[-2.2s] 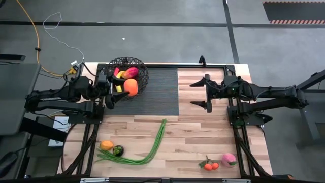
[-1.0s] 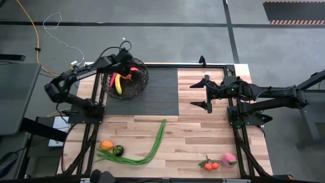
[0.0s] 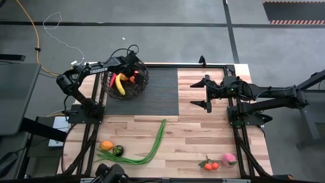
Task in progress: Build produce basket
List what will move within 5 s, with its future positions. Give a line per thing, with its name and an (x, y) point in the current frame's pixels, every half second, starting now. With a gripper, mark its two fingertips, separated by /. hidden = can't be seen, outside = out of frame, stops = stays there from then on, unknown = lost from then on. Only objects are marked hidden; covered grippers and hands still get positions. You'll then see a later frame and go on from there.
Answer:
robot's left gripper: (132, 74)/(139, 78) (131, 73)/(139, 78) (131, 73)/(140, 79) (136, 63)/(144, 69) (139, 79)/(140, 91) (139, 84)/(139, 97) stops
robot's right gripper: (190, 102)/(190, 87) (190, 102)/(190, 87) (190, 102)/(190, 87) (191, 104)/(189, 89) (191, 104)/(189, 89) (191, 100)/(189, 88) (191, 100)/(189, 88) (190, 99)/(189, 88) (212, 142)/(217, 133) (226, 161)/(234, 150) (226, 167)/(234, 155)

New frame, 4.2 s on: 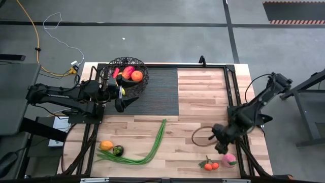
pink peach: (229, 160) (229, 160) (229, 160) (229, 160) hidden (168, 93) (167, 90) stops
robot's left gripper: (139, 83)/(139, 97) (139, 83)/(139, 97) (139, 83)/(139, 97) (138, 83)/(139, 96) (138, 83)/(139, 95) (138, 83)/(139, 97) (142, 84)/(143, 100) (152, 83)/(155, 99) (166, 80)/(170, 97) (169, 80)/(173, 96) (169, 81)/(172, 95)
robot's right gripper: (220, 153)/(227, 143) (226, 165)/(235, 154) (226, 167)/(233, 156) (227, 166)/(233, 156) (201, 146)/(203, 134) (163, 99)/(164, 90) (164, 95)/(162, 87) (163, 93)/(162, 85) stops

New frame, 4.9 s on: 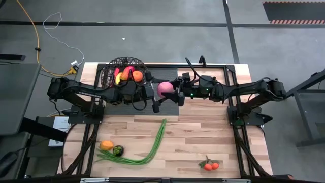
pink peach: (166, 90) (165, 90) (164, 90) (160, 89) (140, 84) (126, 86) (123, 86) (124, 83) (126, 75) (127, 71) (127, 80)
robot's left gripper: (169, 81)/(172, 95) (169, 81)/(172, 95) (169, 82)/(172, 96) (166, 81)/(169, 94) (147, 76)/(148, 88) (130, 79)/(131, 89) (129, 82)/(128, 92) (130, 82)/(128, 92) (131, 70)/(136, 75) (123, 73)/(132, 77) (125, 81)/(133, 85)
robot's right gripper: (161, 93)/(162, 85) (161, 93)/(162, 85) (162, 95)/(162, 87) (176, 89)/(177, 79) (187, 90)/(190, 79) (187, 90)/(189, 79) (186, 90)/(188, 77) (186, 88)/(187, 75) (186, 89)/(187, 76) stops

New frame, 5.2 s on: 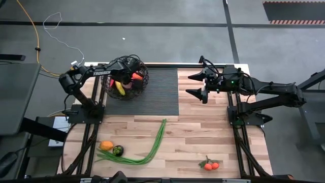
bunch of long green beans: (140, 151) (140, 151) (140, 151) (140, 151) (140, 151) (140, 151) (140, 151) (140, 151) (140, 151) (140, 151) (151, 145)
robot's left gripper: (124, 82)/(133, 85) (124, 82)/(134, 86) (127, 65)/(138, 69) (136, 81)/(137, 92) (133, 89)/(133, 100) stops
robot's right gripper: (186, 90)/(188, 78) (186, 90)/(188, 78) (186, 90)/(188, 78) (186, 90)/(188, 79) (186, 91)/(189, 83) (189, 105)/(197, 103) (164, 123)/(175, 124) (159, 122)/(171, 122) (161, 125)/(171, 126) (163, 128)/(168, 129) (167, 125)/(168, 125)

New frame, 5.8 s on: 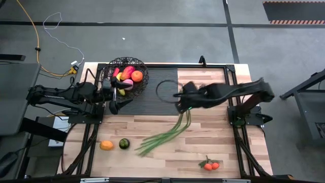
bunch of long green beans: (168, 134) (172, 114) (177, 92) (175, 86) (170, 93) (172, 90) (171, 89) (172, 90) (177, 84) (181, 78) (183, 79)
robot's left gripper: (133, 86)/(133, 99) (142, 79)/(144, 90) (144, 65)/(146, 79) (145, 64)/(145, 78) (154, 71)/(152, 86) (171, 78)/(171, 93) (181, 86)/(179, 101) (187, 90)/(186, 105) (188, 91)/(188, 106) (190, 87)/(191, 102) (191, 92)/(192, 105)
robot's right gripper: (184, 97)/(185, 97) (183, 82)/(183, 81) (182, 71)/(183, 70) (176, 70)/(176, 69) (175, 71)/(175, 70) (175, 72)/(175, 70) (173, 72)/(173, 71) (171, 73)/(171, 72) (181, 66)/(181, 65) (185, 62)/(185, 61) (188, 59)/(188, 58)

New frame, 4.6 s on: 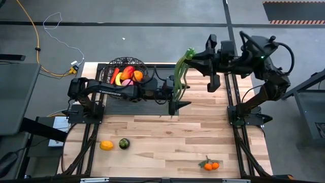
bunch of long green beans: (181, 77) (182, 78) (181, 77) (171, 70) (145, 65) (135, 63) (129, 62) (125, 59) (124, 63) (123, 65) (123, 67)
robot's left gripper: (190, 88)/(191, 103) (191, 92)/(192, 104) (189, 98)/(189, 99) (166, 75)/(166, 75) (137, 62)/(137, 62) (122, 55)/(122, 55) (121, 63)/(121, 63) (117, 61)/(117, 61) (117, 63)/(117, 63) (116, 61)/(116, 61) (118, 58)/(118, 58)
robot's right gripper: (185, 61)/(185, 59) (188, 59)/(188, 58) (187, 61)/(187, 60) (183, 59)/(183, 58) (160, 58)/(160, 57) (151, 49)/(152, 48) (151, 45)/(151, 44) (149, 42)/(149, 41) (149, 41)/(149, 41) (146, 46)/(146, 46) (144, 51)/(144, 51)

